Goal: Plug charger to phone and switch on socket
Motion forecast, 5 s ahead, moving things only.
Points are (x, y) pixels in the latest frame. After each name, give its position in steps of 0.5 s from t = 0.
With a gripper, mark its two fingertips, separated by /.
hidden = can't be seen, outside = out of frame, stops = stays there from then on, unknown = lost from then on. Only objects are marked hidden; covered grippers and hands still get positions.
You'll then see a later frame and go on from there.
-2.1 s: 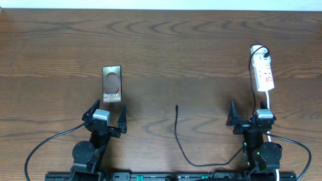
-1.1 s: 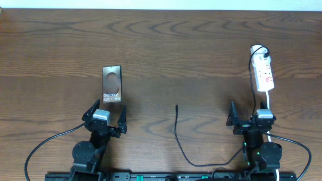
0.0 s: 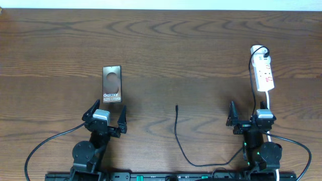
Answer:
robot's left gripper: (100, 103)/(125, 110) (100, 103)/(125, 110) (100, 103)/(124, 110) (99, 103)/(124, 110) (100, 103)/(124, 109) (97, 75)/(124, 83) (96, 61)/(122, 66) (81, 62)/(107, 62) (87, 71)/(110, 70) (87, 70)/(110, 69) (91, 77)/(114, 76)

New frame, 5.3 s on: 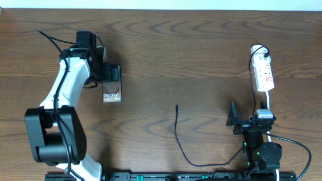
robot's left gripper: (92, 78)/(116, 77) (94, 84)/(117, 80) (102, 82)/(124, 79) (100, 81)/(123, 80) (102, 86)/(124, 84) stops

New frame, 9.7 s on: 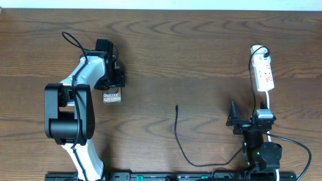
Galaxy S25 Ultra phone: (112, 84) (112, 84) (112, 84) (111, 77) (110, 72) (108, 68) (117, 70) (127, 71) (137, 72) (145, 72) (148, 72)
robot's left gripper: (105, 87)/(121, 86) (105, 87)/(121, 86) (105, 86)/(121, 85) (103, 79)/(119, 78) (102, 73)/(118, 72) (99, 69)/(117, 68) (112, 71)/(128, 68) (121, 73)/(135, 67) (134, 77)/(144, 63) (145, 79)/(149, 60) (148, 79)/(151, 59)

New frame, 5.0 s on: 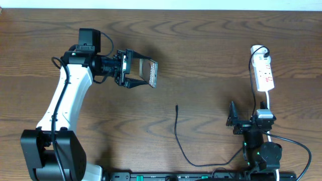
Galaxy S25 Ultra phone: (148, 72) (149, 72) (145, 71) (133, 79) (133, 80) (133, 80) (133, 80) (133, 80) (132, 81) (130, 82) (129, 82)
robot's left gripper: (148, 79)/(151, 59) (149, 79)/(151, 59) (145, 79)/(148, 60) (133, 87)/(138, 69) (132, 89)/(137, 70) (132, 89)/(137, 71) (132, 89)/(137, 71) (132, 89)/(137, 71) (131, 89)/(136, 71) (128, 89)/(133, 71) (128, 91)/(132, 73)
robot's right gripper: (232, 103)/(260, 102) (232, 103)/(260, 102) (232, 103)/(260, 102) (232, 103)/(260, 102) (232, 103)/(260, 102) (229, 103)/(256, 101) (222, 103)/(249, 95) (198, 79)/(211, 70) (192, 78)/(200, 82) (170, 84)/(179, 83) (154, 84)/(168, 84)

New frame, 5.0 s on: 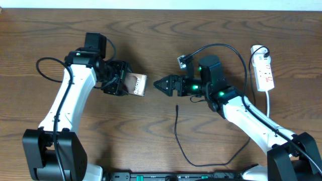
Galaxy S25 Ultra phone: (129, 82) (135, 84) (144, 86) (148, 87) (150, 88) stops
robot's left gripper: (128, 91)/(132, 73) (134, 93)/(139, 75) (142, 94)/(148, 76) (148, 96)/(153, 78) stops
robot's right gripper: (154, 84)/(168, 84) (151, 85)/(165, 85) (148, 86)/(162, 88) (146, 87)/(159, 90) (143, 89)/(157, 91) (144, 89)/(156, 91) (146, 90)/(154, 91) (147, 90)/(154, 91) (148, 90)/(153, 90) (150, 90)/(152, 90) (152, 90)/(152, 90)

